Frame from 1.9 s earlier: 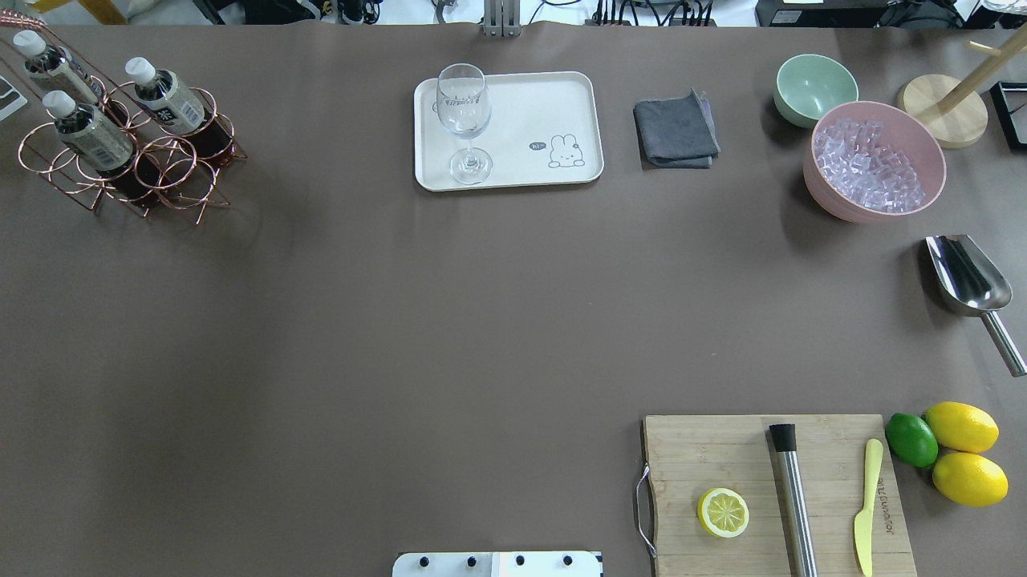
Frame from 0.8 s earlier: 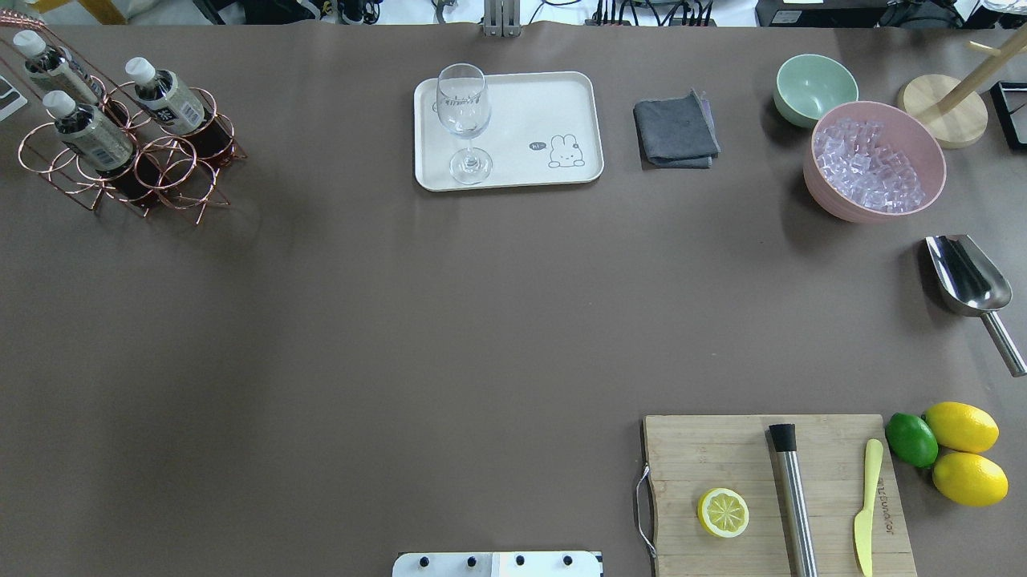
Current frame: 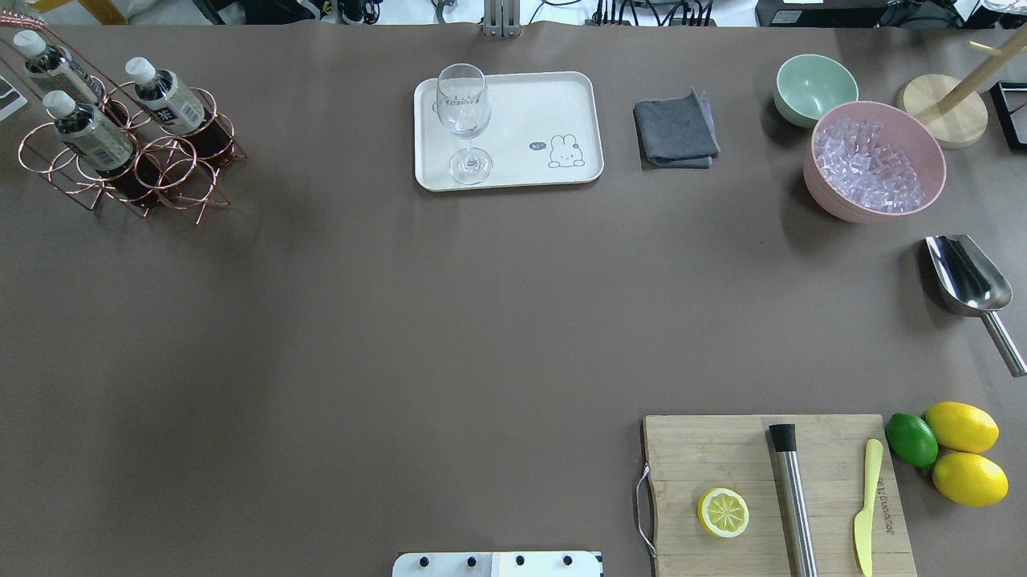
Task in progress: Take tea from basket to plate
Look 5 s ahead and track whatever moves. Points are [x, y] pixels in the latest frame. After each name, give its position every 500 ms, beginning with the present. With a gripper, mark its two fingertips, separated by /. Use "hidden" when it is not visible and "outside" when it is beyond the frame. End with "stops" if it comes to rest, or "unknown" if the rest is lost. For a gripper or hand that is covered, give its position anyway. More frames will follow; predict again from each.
copper wire basket: [125, 135] [125, 135] [125, 135] [125, 135] [125, 135] [125, 135] [125, 135] [125, 133] [125, 132] [116, 118] [107, 121]
white-capped tea bottle: [183, 112] [183, 112] [183, 112] [183, 112] [183, 112] [183, 112] [183, 112] [183, 112] [183, 111] [176, 97] [173, 94]
white-capped tea bottle: [103, 147] [103, 147] [103, 147] [103, 147] [103, 147] [103, 147] [103, 147] [103, 146] [103, 145] [89, 130] [68, 131]
white-capped tea bottle: [72, 87] [72, 87] [72, 87] [72, 87] [72, 87] [72, 87] [72, 87] [73, 85] [73, 84] [63, 63] [50, 54]
robot's left gripper: outside outside outside outside outside outside outside/[27, 7] outside/[32, 6] [9, 44]/[30, 23] [2, 18]/[14, 6] outside

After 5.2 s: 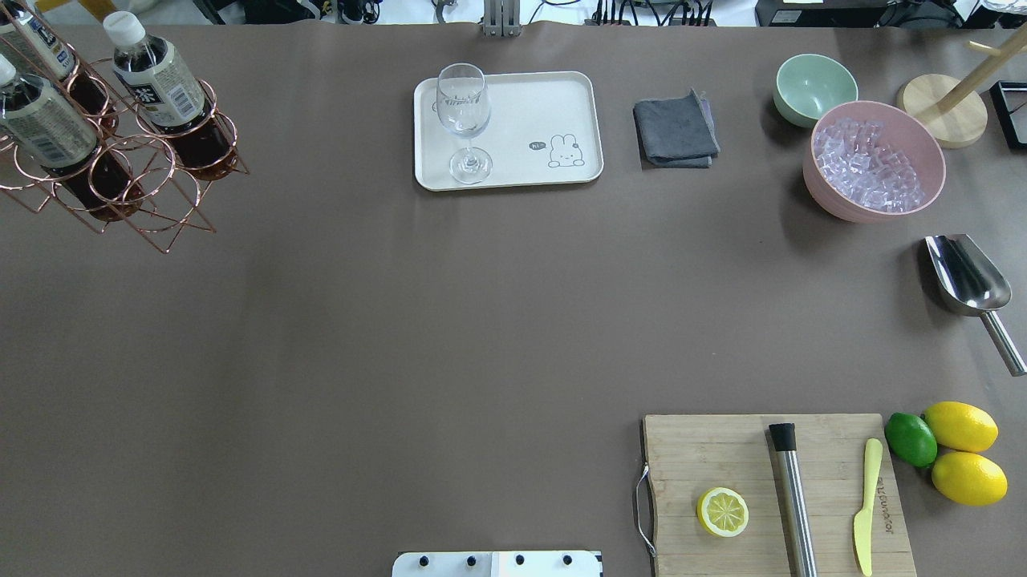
copper wire basket: [106, 128] [145, 161] [260, 196] [359, 238] [430, 267] [461, 266] [490, 297] [510, 321] [515, 333] [520, 345] [522, 350]
white-capped tea bottle: [173, 98] [235, 129] [349, 165] [438, 206] [495, 220] [516, 208] [542, 236] [562, 260] [569, 276] [575, 291] [578, 298]
white-capped tea bottle: [61, 138] [111, 178] [244, 223] [353, 265] [427, 292] [462, 288] [491, 319] [512, 344] [516, 358] [520, 372] [522, 379]
white-capped tea bottle: [47, 58] [75, 82] [196, 135] [295, 194] [357, 234] [378, 236] [405, 267] [426, 293] [432, 305] [439, 318] [441, 323]
robot's left gripper: outside outside [163, 74]/[173, 52] [320, 156]/[324, 135] [384, 179]/[384, 159] [437, 198]/[434, 179] [481, 245]/[477, 226] [504, 279]/[500, 260] [511, 291]/[508, 272] stops

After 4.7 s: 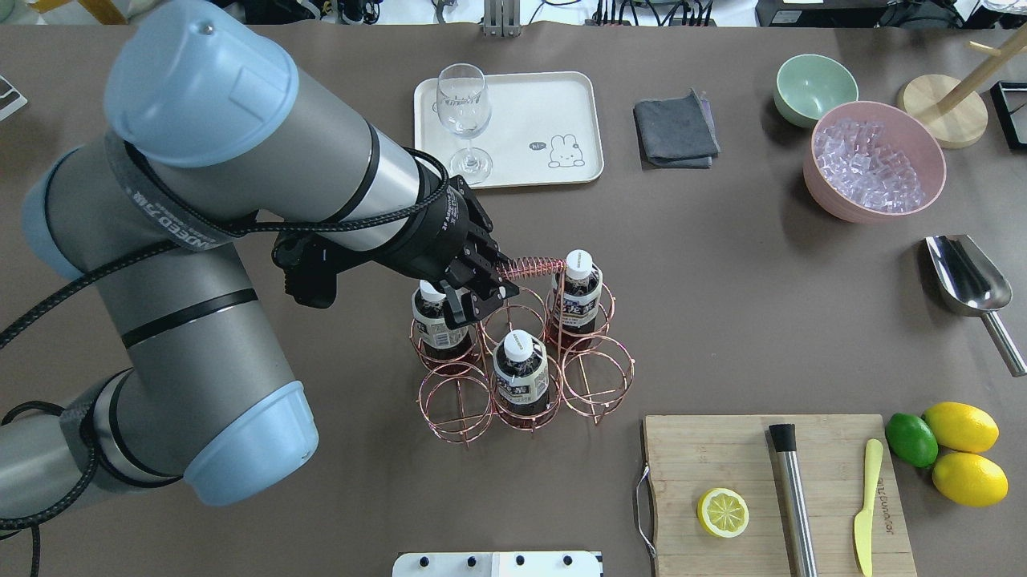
robot's right gripper: outside outside outside outside outside [971, 211]/[1025, 195] [785, 208]/[851, 213] [632, 222]/[705, 245] [534, 217]/[605, 242] [527, 233]/[596, 256] [535, 246]/[602, 265]

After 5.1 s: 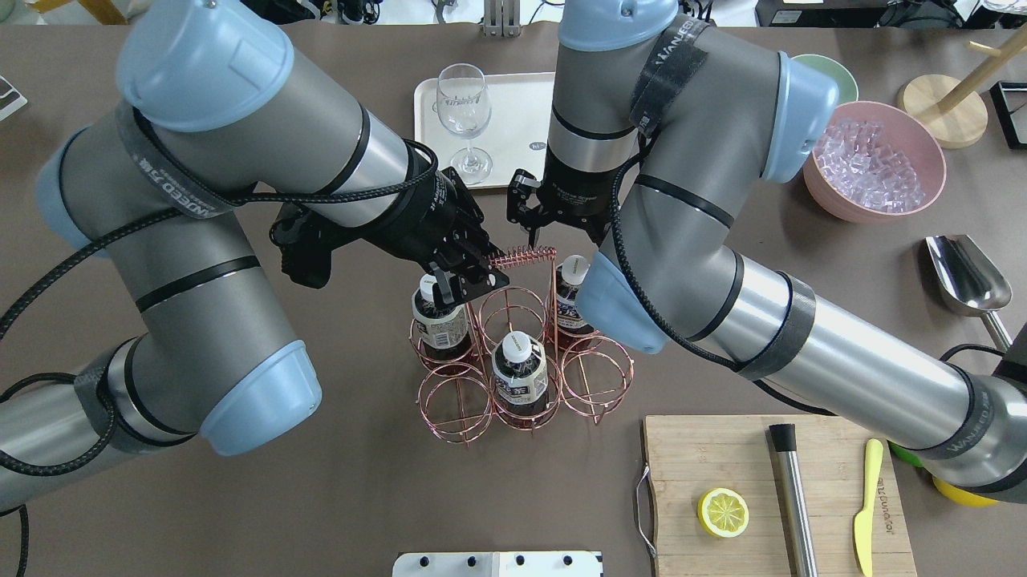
copper wire basket: [522, 348] [523, 348] [523, 348] [523, 348] [523, 348] [519, 340] [509, 323] [499, 306] [441, 274] [341, 230] [260, 171]
white-capped tea bottle: [576, 301] [578, 303] [585, 294] [592, 285] [579, 220] [563, 148] [565, 124] [567, 101] [564, 90] [557, 90] [555, 91]
white-capped tea bottle: [520, 378] [521, 380] [522, 380] [522, 380] [522, 380] [517, 371] [506, 353] [496, 334] [436, 302] [333, 258] [250, 198]
white-capped tea bottle: [441, 321] [443, 321] [443, 321] [443, 321] [443, 321] [437, 313] [425, 298] [413, 283] [357, 250] [263, 203] [182, 143]
robot's left gripper: [503, 285]/[501, 267] [503, 284]/[501, 267] [504, 284]/[502, 266] [504, 284]/[502, 267] [504, 284]/[502, 266] [503, 284]/[501, 266] [505, 276]/[503, 258] [489, 250]/[487, 231] [383, 179]/[383, 161] [248, 138]/[251, 121] [158, 91]/[162, 75]
robot's right gripper: [535, 249]/[600, 268] [547, 270]/[602, 284] [575, 284]/[602, 290] [586, 285]/[616, 289] [577, 199]/[609, 203] [546, 72]/[575, 76] [553, 60]/[578, 63] [564, 61]/[587, 63] [562, 57]/[584, 58] [550, 65]/[572, 66] [530, 60]/[586, 61]

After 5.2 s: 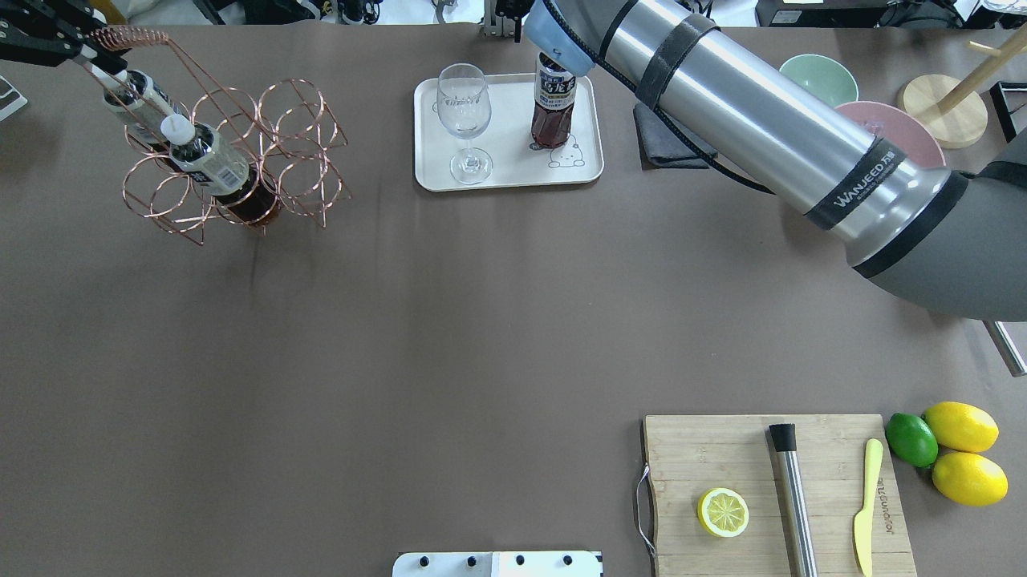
copper wire basket: [231, 144] [150, 138] [132, 125] [118, 112] [118, 97] [125, 90] [122, 94] [130, 97] stops
white-capped tea bottle: [221, 170] [134, 159] [113, 143] [96, 125] [96, 111] [102, 104] [100, 108] [107, 112] [112, 113] stops
white-capped tea bottle: [152, 117] [67, 103] [54, 89] [46, 75] [50, 61] [56, 55] [56, 57] [61, 59] stops
robot's left gripper: [127, 73]/[131, 57] [26, 31]/[31, 16] outside/[2, 7] outside outside outside outside [7, 5]/outside [12, 9]/outside [2, 16]/outside outside
robot's right gripper: [518, 49]/[582, 51] [596, 57]/[667, 56] [844, 145]/[916, 134] outside outside outside outside outside outside stops

